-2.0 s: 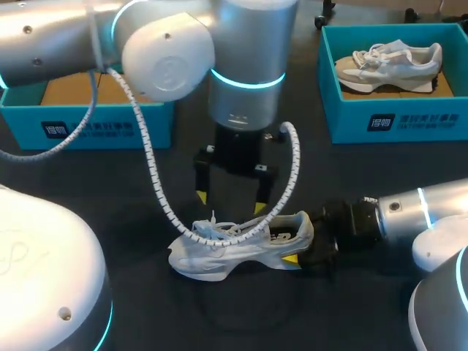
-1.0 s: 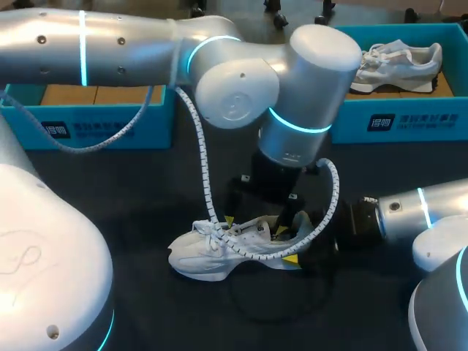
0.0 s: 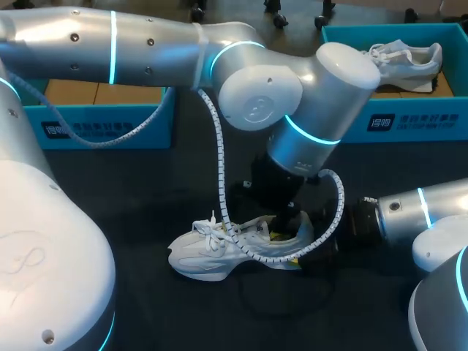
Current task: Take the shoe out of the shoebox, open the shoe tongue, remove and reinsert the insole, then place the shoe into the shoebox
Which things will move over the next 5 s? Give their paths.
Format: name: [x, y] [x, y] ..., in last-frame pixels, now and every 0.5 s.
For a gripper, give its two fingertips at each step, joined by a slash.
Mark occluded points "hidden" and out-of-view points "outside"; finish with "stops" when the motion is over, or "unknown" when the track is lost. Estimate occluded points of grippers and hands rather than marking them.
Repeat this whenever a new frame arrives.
robot's left gripper: [226, 229]/[263, 237] [230, 227]/[249, 231] [235, 227]/[248, 230] [229, 227]/[231, 227] [198, 227]/[200, 227] [183, 241]/[185, 241] [169, 235]/[190, 232] [177, 200]/[212, 203] [225, 189]/[230, 192] [240, 189]/[240, 190] [257, 205]/[257, 206]

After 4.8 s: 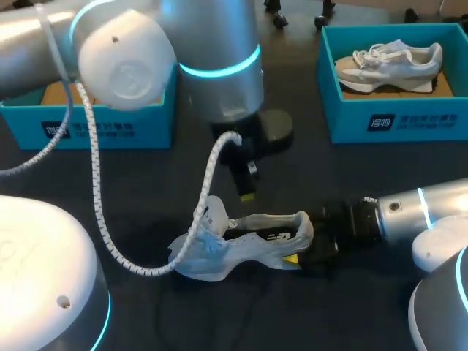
robot's left gripper: [246, 194]/[246, 195] [258, 202]/[258, 203] [252, 210]/[252, 210] [254, 220]/[254, 221] [261, 223]/[261, 224] [263, 230]/[262, 231] [265, 236]/[265, 237] [262, 246]/[261, 246] [252, 256]/[252, 256] [253, 248]/[251, 260] [254, 243]/[254, 248]

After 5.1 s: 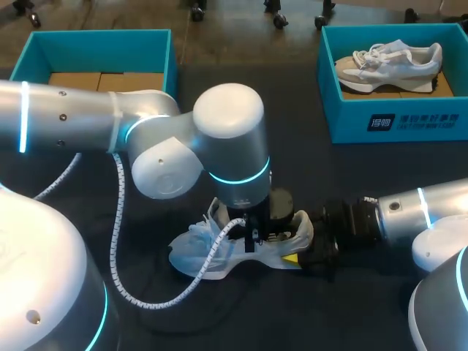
blue and black insole: [247, 243] [246, 241] [246, 238] [247, 235] [250, 233] [254, 231] [257, 230] stops
robot's left gripper: [254, 244]/[254, 245] [256, 238]/[256, 240] [252, 231]/[252, 232] [246, 224]/[246, 225] [253, 221]/[253, 222] [266, 219]/[267, 221] [268, 202]/[272, 231] [266, 205]/[271, 239] [275, 219]/[277, 227] [277, 217]/[280, 228] [272, 210]/[278, 233]

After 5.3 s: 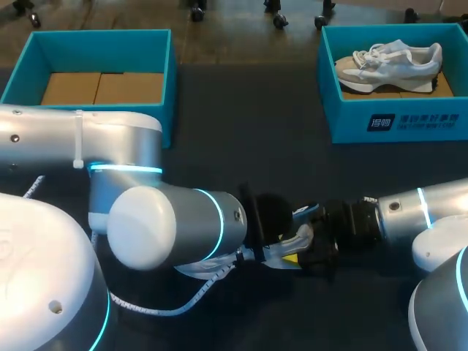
blue and black insole: [259, 229] [263, 225] [278, 211] [289, 184] [295, 149] [292, 117] [265, 96] [246, 86] [223, 84] [214, 90] [207, 93]
robot's left gripper: [273, 211]/[278, 231] [280, 219]/[281, 221] [297, 204]/[298, 207] [325, 181]/[326, 183] [347, 146]/[347, 148] [319, 107]/[319, 109] [283, 87]/[282, 89] [270, 58]/[270, 60] [243, 69]/[242, 71] [242, 66]/[241, 67] [224, 72]/[223, 73]

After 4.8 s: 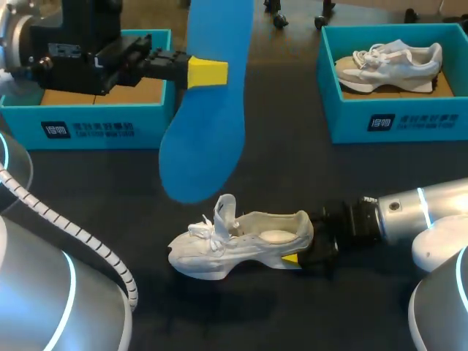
robot's right gripper: [283, 259]/[282, 230] [283, 259]/[282, 230] [290, 258]/[290, 224] [306, 254]/[305, 220] [308, 243]/[308, 209] [302, 232]/[303, 200] [300, 235]/[304, 200] [296, 238]/[298, 203] [279, 224]/[278, 189] [270, 228]/[268, 196] [267, 230]/[266, 212]

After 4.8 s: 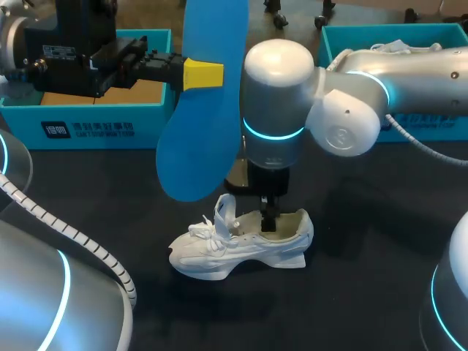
white sneaker: [241, 246] [241, 243] [238, 226] [245, 210] [250, 199] [251, 201] [249, 212] [251, 216] [254, 216] stops
robot's right gripper: [268, 233]/[266, 205] [268, 226]/[267, 222] [263, 214]/[263, 213] [277, 210]/[278, 209] [273, 210]/[274, 210] [274, 216]/[275, 216] [269, 230]/[270, 229] [271, 232]/[272, 232] [273, 235]/[274, 235] [257, 235]/[276, 235] [274, 210]/[303, 212]

